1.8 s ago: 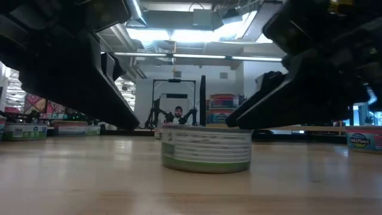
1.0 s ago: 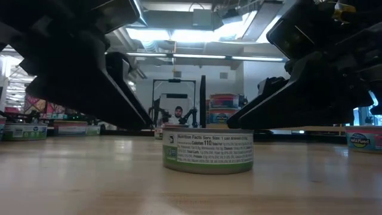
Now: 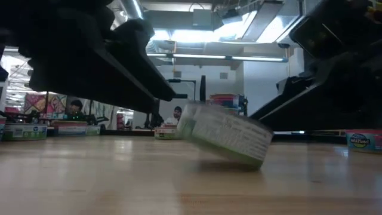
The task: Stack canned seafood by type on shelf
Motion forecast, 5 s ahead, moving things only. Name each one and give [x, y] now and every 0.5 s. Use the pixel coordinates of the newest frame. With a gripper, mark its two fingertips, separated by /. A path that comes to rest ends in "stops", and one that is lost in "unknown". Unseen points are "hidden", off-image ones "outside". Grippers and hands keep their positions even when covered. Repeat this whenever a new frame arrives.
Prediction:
green and white tuna can: [226, 136] [268, 127] [310, 118] [316, 118] [291, 119] [280, 129] [270, 140] [260, 150] [260, 150] [265, 150] [270, 150]
robot's left gripper: [172, 96]/[155, 106] [191, 82]/[177, 102] [206, 59]/[196, 60] [217, 52]/[214, 30] [233, 149]/[247, 161] [235, 151]/[251, 160] [213, 161]/[224, 174] [159, 128]/[150, 129] [199, 113]/[203, 113] [213, 105]/[218, 106] [219, 103]/[221, 108]
robot's right gripper: [275, 141]/[257, 135] [283, 153]/[263, 144] [321, 145]/[286, 140] outside/[339, 69] outside/[314, 53] [303, 40]/[270, 69] [239, 62]/[227, 80] [268, 84]/[251, 93] [288, 93]/[268, 102] [289, 113]/[269, 116] [307, 120]/[284, 122]

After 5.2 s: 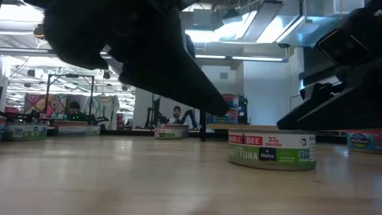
green and white tuna can: [272, 150] [267, 149] [270, 148] [274, 150] [279, 152] [280, 152] [281, 151] [282, 150] [282, 146] [282, 141] [282, 136]
robot's left gripper: [221, 103]/[223, 109] [230, 92]/[233, 99] [230, 93]/[232, 99] [230, 93]/[233, 100] [222, 104]/[231, 106] [217, 107]/[226, 108] [218, 106]/[227, 107] [219, 104]/[226, 108] [234, 107]/[228, 132] [249, 99]/[239, 135] [266, 106]/[251, 152]
robot's right gripper: [305, 124]/[283, 124] [298, 134]/[281, 131] [303, 135]/[287, 132] [300, 128]/[286, 126] [310, 66]/[278, 76] [354, 108]/[305, 113] [343, 118]/[304, 121] [342, 129]/[304, 129] [338, 136]/[303, 134] stops

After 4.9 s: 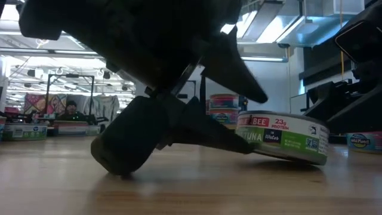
green and white tuna can: [282, 137] [281, 129] [281, 121] [263, 85] [252, 54] [263, 44] [269, 37] [269, 41] [270, 56] [278, 89] [288, 109]
robot's left gripper: [263, 104]/[249, 151] [269, 115]/[256, 157] [269, 116]/[268, 134] [255, 79]/[256, 90] [245, 52]/[246, 59] [256, 43]/[260, 46] [263, 34]/[267, 35] [246, 37]/[252, 36] [198, 59]/[200, 57] [195, 69]/[197, 68] [195, 70]/[196, 69]
robot's right gripper: [338, 136]/[303, 134] [336, 136]/[302, 134] [337, 118]/[301, 122] [350, 54]/[311, 73] [307, 30]/[293, 37] [289, 30]/[281, 33] [279, 17]/[269, 21] [276, 22]/[271, 23] [270, 49]/[270, 44] [277, 82]/[279, 78] [284, 104]/[286, 100]

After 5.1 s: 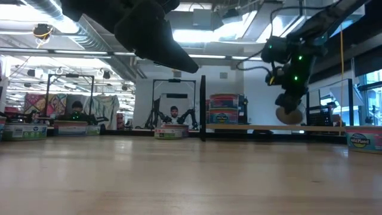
green and white tuna can: [290, 113] [297, 115] [303, 117] [302, 121] stops
green and white tuna can: hidden hidden hidden hidden hidden hidden hidden hidden hidden [333, 147] [283, 146]
robot's left gripper: [194, 70]/[196, 69] [195, 70]/[196, 69] [195, 70]/[196, 69] [195, 70]/[196, 69] [194, 69]/[196, 68] [193, 64]/[194, 58] [191, 63]/[192, 54] [191, 63]/[192, 53] [191, 64]/[193, 54] [191, 64]/[193, 54] [203, 72]/[208, 60]
robot's right gripper: [286, 108]/[288, 103] [296, 113]/[299, 108] [296, 117]/[300, 110] [290, 117]/[297, 107] [280, 84]/[283, 85] [329, 60]/[317, 73] outside outside outside [332, 135]/[331, 135] [283, 121]/[282, 121]

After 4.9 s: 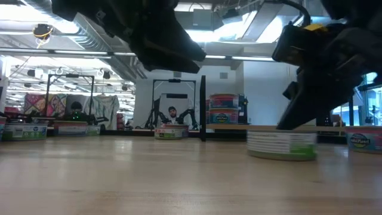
green and white tuna can: [282, 146] [286, 146] [287, 145] [286, 145] [279, 144] [265, 134] [248, 122] [232, 122] [242, 122] [252, 123] [261, 123]
robot's left gripper: [198, 69]/[203, 58] [230, 75]/[238, 60] [268, 114]/[281, 111] [257, 130]/[268, 132] [246, 142]/[254, 146] [230, 145]/[236, 146] [222, 152]/[227, 154] [206, 134]/[208, 134] [207, 66]/[208, 51] [237, 89]/[246, 80] [247, 109]/[254, 109]
robot's right gripper: [284, 126]/[283, 126] [331, 92]/[311, 105] [359, 114]/[333, 115] [350, 109]/[325, 113] [340, 103]/[311, 108] [330, 103]/[298, 100] [312, 104]/[283, 94] [317, 101]/[284, 101] [321, 104]/[287, 106] [327, 105]/[291, 108] [323, 102]/[289, 107]

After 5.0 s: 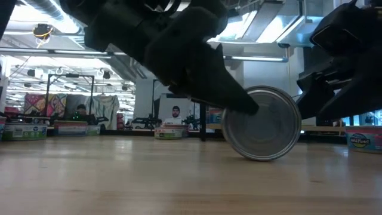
green and white tuna can: [261, 123] [273, 99] [278, 105] [280, 93] [281, 82] [280, 79] [286, 91] [294, 101] [299, 106] [302, 109] [302, 109]
robot's left gripper: [247, 109]/[254, 109] [258, 88]/[265, 86] [260, 82]/[272, 77] [211, 68]/[214, 59] [196, 64]/[197, 54] [193, 71]/[194, 64] stops
robot's right gripper: [323, 102]/[289, 107] [289, 72]/[268, 85] [280, 88]/[271, 90] [282, 73]/[277, 74] [283, 80]/[281, 78] [276, 69]/[278, 66] [283, 92]/[286, 88] [293, 103]/[296, 98] [299, 108]/[302, 103] [296, 113]/[302, 103] [297, 111]/[303, 101]

